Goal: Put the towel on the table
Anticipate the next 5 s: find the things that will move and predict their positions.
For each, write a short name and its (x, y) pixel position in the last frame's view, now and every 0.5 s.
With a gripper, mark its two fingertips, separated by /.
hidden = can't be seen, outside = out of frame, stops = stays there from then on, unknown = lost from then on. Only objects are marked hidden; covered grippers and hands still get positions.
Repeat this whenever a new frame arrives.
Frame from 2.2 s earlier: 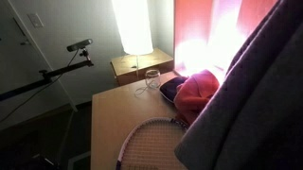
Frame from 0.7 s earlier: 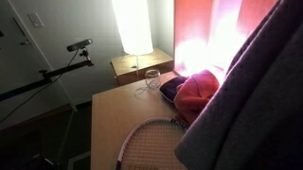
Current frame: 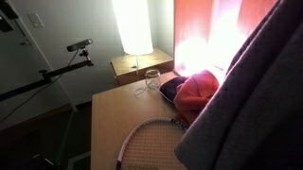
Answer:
black robot gripper: (8, 30)/(14, 17) (23, 22)/(30, 12) (26, 21)/(45, 12) (28, 20)/(59, 12) (22, 20)/(70, 14) (0, 20)/(72, 17) (2, 21)/(74, 18) (14, 21)/(84, 18) (53, 11)/(111, 11) (97, 9)/(145, 9) (139, 9)/(175, 12)

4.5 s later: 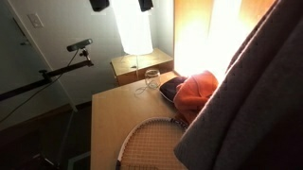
black robot gripper: (99, 9)/(147, 9) (142, 9)/(177, 12) (167, 7)/(198, 12) (192, 5)/(217, 11) outside outside outside outside outside (223, 29)/(233, 34) (236, 31)/(245, 40)

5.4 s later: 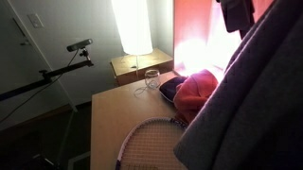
black robot gripper: (238, 30)/(247, 40) (242, 38)/(252, 42) (248, 43)/(256, 47) (254, 50)/(261, 52) outside outside outside outside outside outside (223, 45)/(237, 49)

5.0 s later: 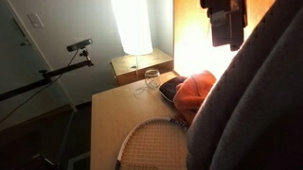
grey cloth: (261, 102) (261, 102) (261, 102) (261, 102) (261, 102) (259, 99) (258, 95) (256, 91) (251, 84) (212, 78) (204, 76)
black robot gripper: (223, 45)/(237, 49) (231, 49)/(243, 52) (239, 53)/(249, 55) (247, 57)/(255, 58) (254, 57)/(259, 57) outside outside outside outside outside outside

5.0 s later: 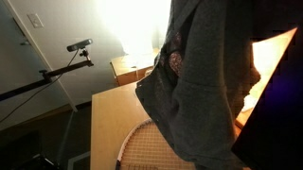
grey cloth: (204, 76) (197, 76) (190, 76) (185, 78) (183, 85) (185, 89) (186, 90) (188, 102) (191, 116) stops
black robot gripper: outside outside outside outside outside (182, 14)/(185, 12) (183, 18)/(187, 16) (183, 21)/(190, 15) (182, 22)/(195, 10) (180, 22)/(197, 5) (181, 22)/(197, 5)

